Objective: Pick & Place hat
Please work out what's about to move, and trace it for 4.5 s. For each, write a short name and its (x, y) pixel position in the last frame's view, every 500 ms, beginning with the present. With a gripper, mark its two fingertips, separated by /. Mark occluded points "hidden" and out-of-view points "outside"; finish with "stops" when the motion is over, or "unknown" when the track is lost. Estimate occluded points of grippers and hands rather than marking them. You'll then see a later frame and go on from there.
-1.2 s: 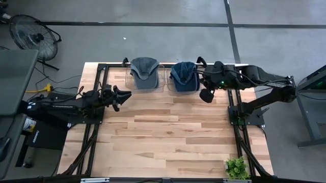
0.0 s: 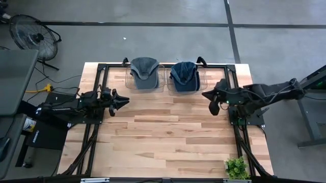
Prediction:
robot's right gripper: (202, 94)/(202, 94) (206, 95)/(206, 95) (208, 98)/(208, 98) (207, 100)/(207, 100) (206, 105)/(206, 105) stops

